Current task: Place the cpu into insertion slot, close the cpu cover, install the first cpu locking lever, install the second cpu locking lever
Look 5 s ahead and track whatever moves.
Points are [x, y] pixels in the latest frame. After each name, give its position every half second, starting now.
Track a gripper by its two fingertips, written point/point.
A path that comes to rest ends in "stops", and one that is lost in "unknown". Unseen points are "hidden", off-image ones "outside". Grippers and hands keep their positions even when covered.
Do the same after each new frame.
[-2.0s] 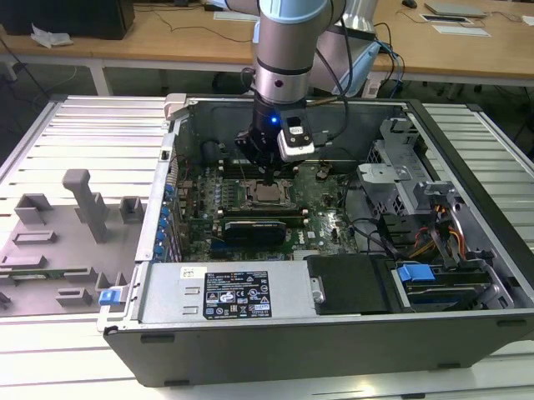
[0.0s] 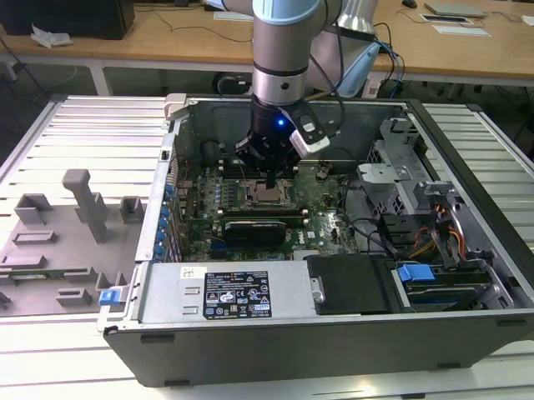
gripper: [270, 185]/[270, 185] [269, 187]/[269, 187] [267, 191]/[266, 191] [261, 192]/[261, 192] [255, 192]/[255, 192] stops

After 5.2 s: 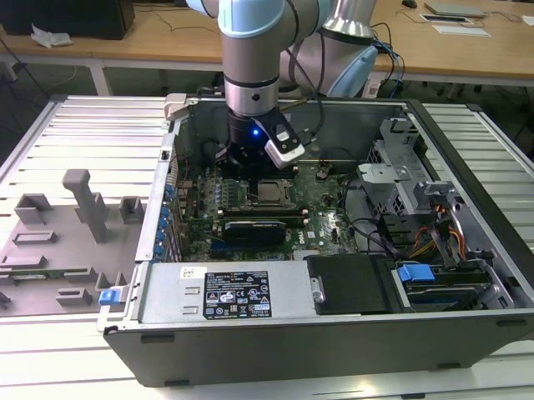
gripper: [254, 192]/[253, 192] [258, 188]/[257, 188] [268, 189]/[267, 189] [269, 178]/[268, 178] [269, 175]/[269, 175] [269, 175]/[269, 175] [269, 175]/[269, 175] [269, 175]/[269, 175] [261, 174]/[260, 174] [256, 174]/[255, 174] [254, 174]/[254, 174]

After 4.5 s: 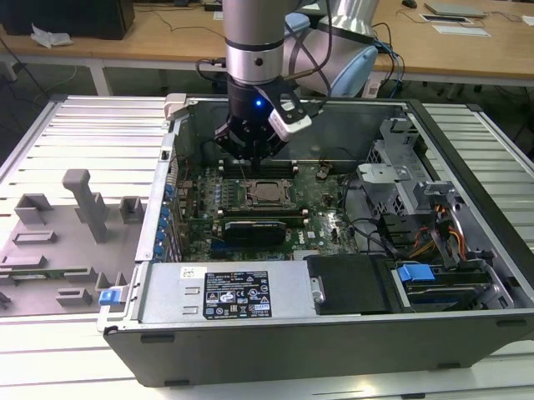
metal CPU locking lever: [243, 172] [243, 172] [243, 172] [243, 172] [243, 172] [243, 172] [244, 172] [251, 172] [258, 172] [264, 173] [264, 173]
gripper: [256, 174]/[255, 174] [254, 174]/[254, 174] [249, 174]/[248, 174] [241, 174]/[240, 174] [233, 170]/[233, 170] [231, 164]/[231, 164] [230, 159]/[230, 159] [230, 156]/[230, 156] [241, 157]/[240, 157] [256, 157]/[256, 158] [258, 158]/[258, 158]

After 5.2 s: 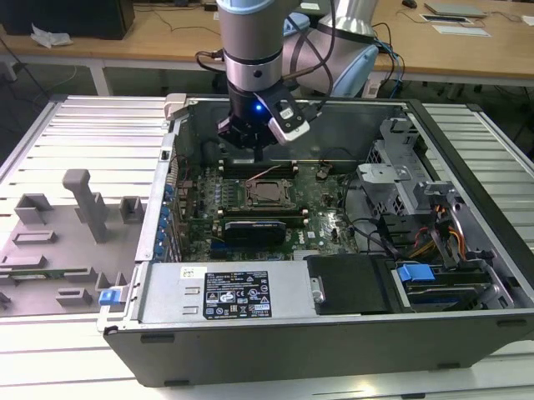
gripper: [258, 158]/[258, 158] [262, 160]/[262, 160] [265, 162]/[265, 162] [267, 165]/[267, 165] stops

